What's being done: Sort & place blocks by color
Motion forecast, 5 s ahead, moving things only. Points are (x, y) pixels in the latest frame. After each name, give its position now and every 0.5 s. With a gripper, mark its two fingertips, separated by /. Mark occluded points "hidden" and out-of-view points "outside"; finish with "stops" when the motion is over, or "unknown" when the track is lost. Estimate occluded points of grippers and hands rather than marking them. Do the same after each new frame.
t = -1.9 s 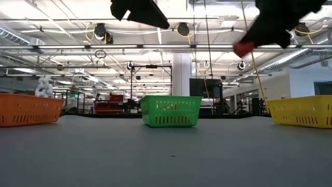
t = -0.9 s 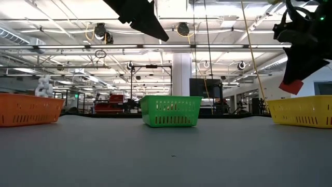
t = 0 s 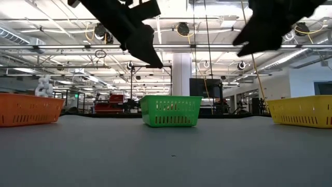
green plastic basket: (171, 111) (171, 111) (171, 111) (171, 111) (171, 111) (169, 110) (163, 110) (164, 110) (168, 109) (171, 109) (172, 109)
robot's left gripper: (158, 63)/(161, 65) (158, 68)/(161, 70) (134, 81)/(137, 85) (131, 96)/(135, 98) (131, 101)/(135, 103) (133, 100)/(137, 102) (135, 99)/(140, 101) (140, 97)/(145, 98) stops
robot's right gripper: (234, 43)/(238, 53) (205, 84)/(214, 87) (198, 92)/(207, 93) (197, 96)/(205, 98) (193, 105)/(201, 108) (186, 106)/(194, 109) (187, 106)/(195, 111) (188, 108)/(196, 112) (188, 108)/(197, 112) (189, 108)/(197, 113) (193, 103)/(201, 108)

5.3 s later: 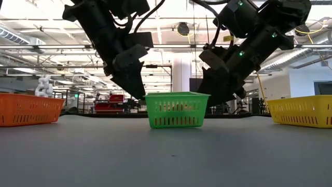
robot's left gripper: (141, 97)/(145, 98) (141, 98)/(145, 99) (142, 97)/(146, 98) (142, 98)/(145, 99) (141, 99)/(144, 99) (141, 99)/(145, 99) (141, 99)/(144, 100) (134, 102)/(137, 104) (124, 106)/(125, 109) (124, 96)/(126, 99) (131, 42)/(132, 41)
robot's right gripper: (195, 101)/(203, 105) (196, 102)/(204, 107) (197, 103)/(204, 107) (197, 103)/(204, 107) (199, 105)/(207, 110) (200, 107)/(209, 111) (201, 107)/(210, 112) (208, 113)/(216, 117) (209, 114)/(217, 117) (209, 95)/(215, 97) (216, 53)/(217, 56)

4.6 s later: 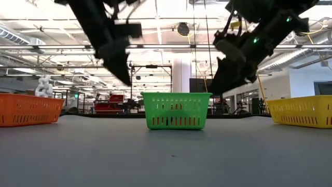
robot's left gripper: (126, 86)/(129, 88) (125, 43)/(125, 43) (98, 36)/(98, 36) (79, 25)/(79, 24) (79, 32)/(79, 32) (81, 49)/(81, 49) (81, 48)/(81, 48) (82, 46)/(80, 44) (83, 45)/(80, 44) (83, 42)/(81, 40) (78, 40)/(75, 39)
robot's right gripper: (210, 89)/(216, 92) (220, 43)/(221, 46) (253, 24)/(253, 24) (280, 3)/(280, 3) (269, 15)/(269, 15) (260, 36)/(260, 36) (260, 47)/(260, 47) (260, 47)/(260, 47) (260, 36)/(260, 36) (266, 38)/(266, 38) (271, 41)/(271, 41)

